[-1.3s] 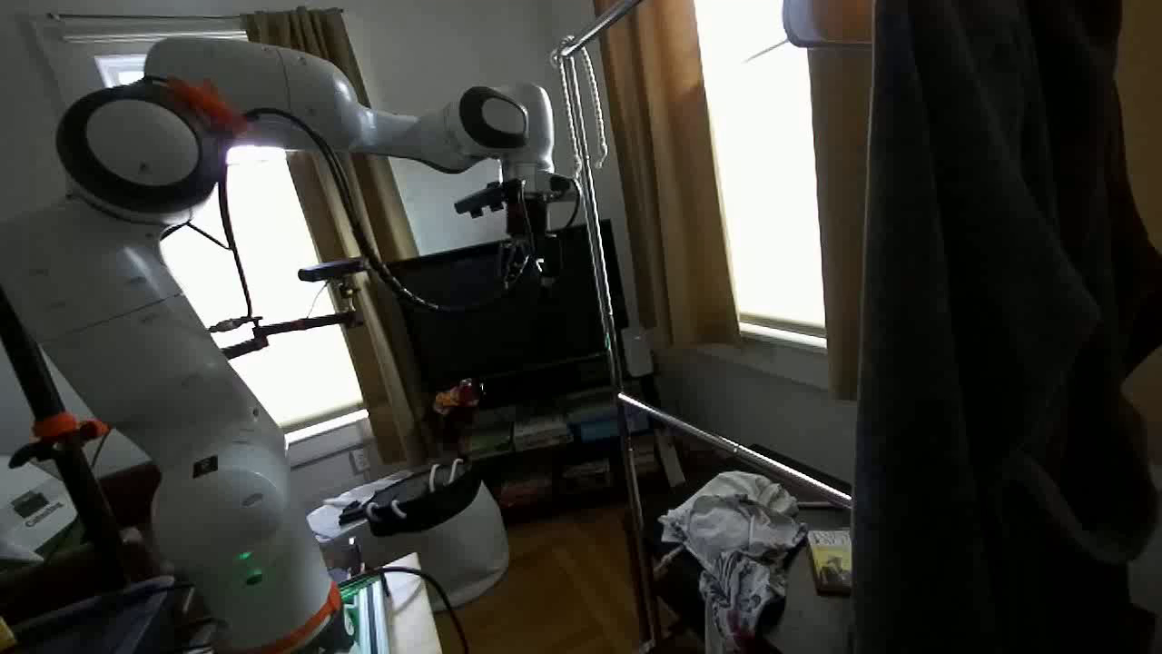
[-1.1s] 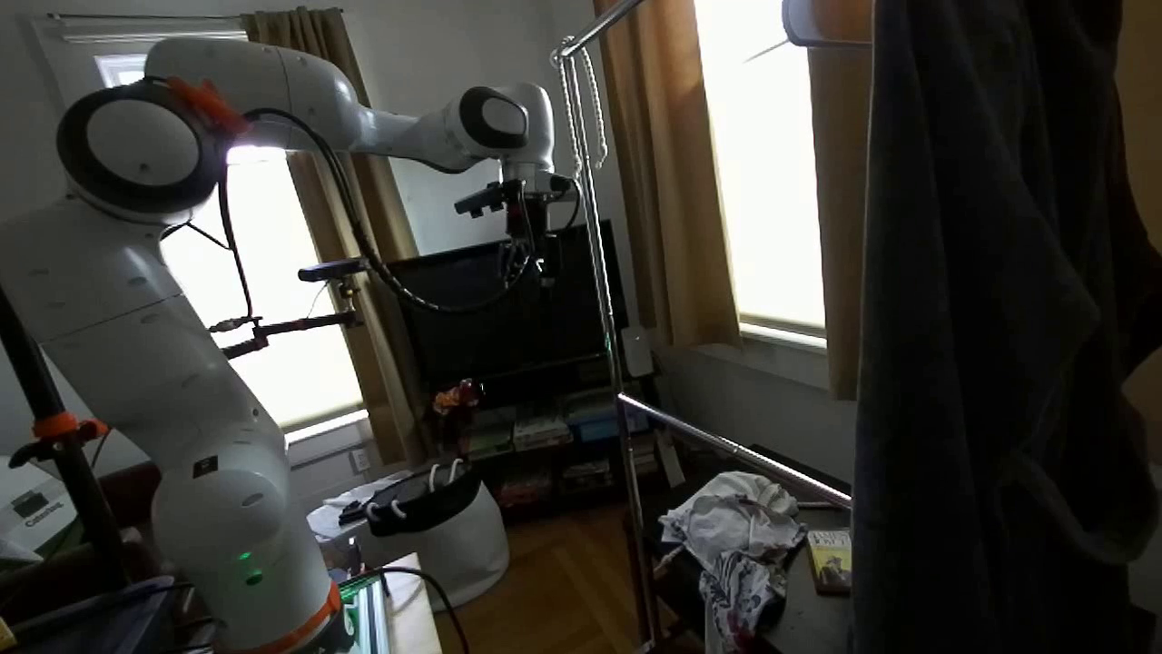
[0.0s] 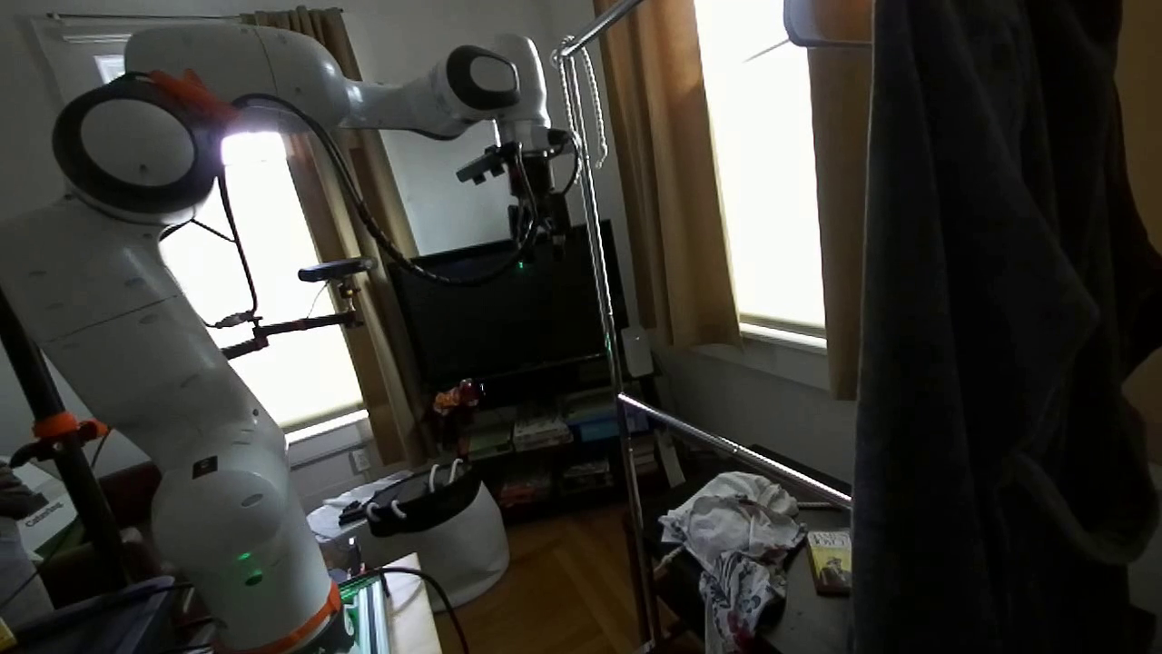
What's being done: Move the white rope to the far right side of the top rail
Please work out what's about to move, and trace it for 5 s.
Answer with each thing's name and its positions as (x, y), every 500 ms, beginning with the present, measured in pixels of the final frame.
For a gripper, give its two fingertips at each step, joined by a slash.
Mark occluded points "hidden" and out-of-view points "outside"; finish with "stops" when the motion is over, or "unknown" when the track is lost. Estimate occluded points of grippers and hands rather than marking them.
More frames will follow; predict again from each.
gripper: (559, 261)/(532, 265) (549, 141)/(526, 152) (527, 47)/(509, 60) (540, 47)/(523, 60) (527, 18)/(515, 35) (541, 19)/(519, 37) (551, 25)/(529, 43) (560, 22)/(546, 35) (552, 35)/(546, 40) (563, 32)/(550, 44) (570, 42)/(562, 49)

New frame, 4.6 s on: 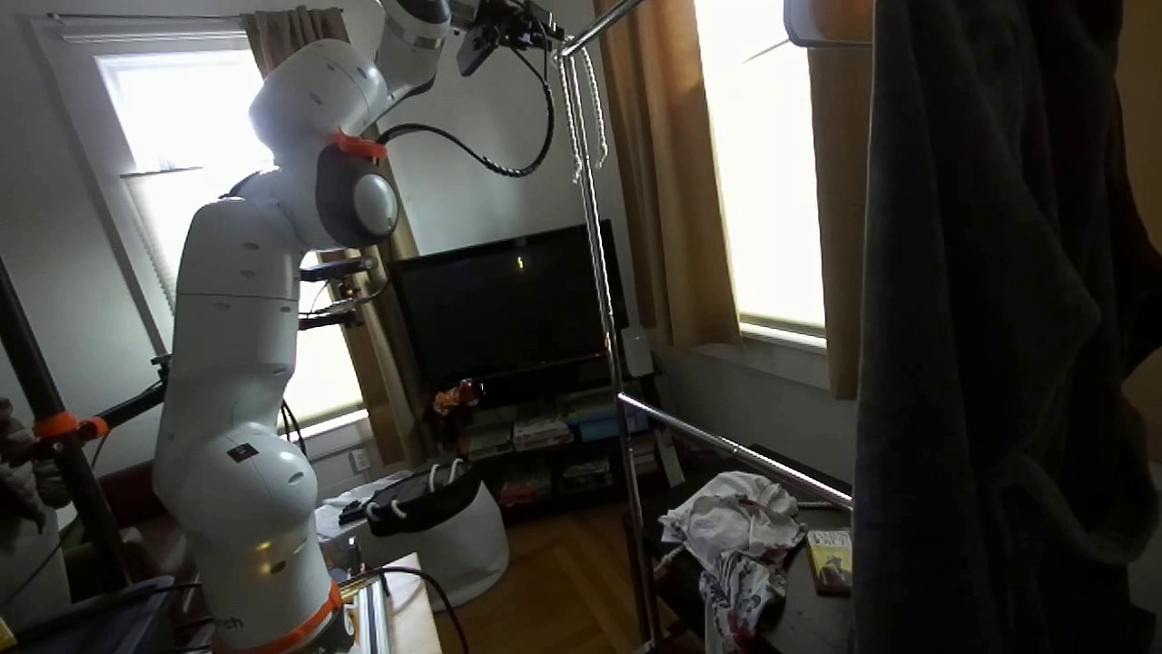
white rope: (585, 105) (585, 105) (601, 87) (618, 67) (637, 51) (659, 44) (690, 44) (722, 41) (754, 38) (781, 36) (790, 44)
gripper: (564, 33)/(552, 44) (571, 44)/(563, 51) (571, 42)/(569, 44) outside outside outside outside outside outside outside outside

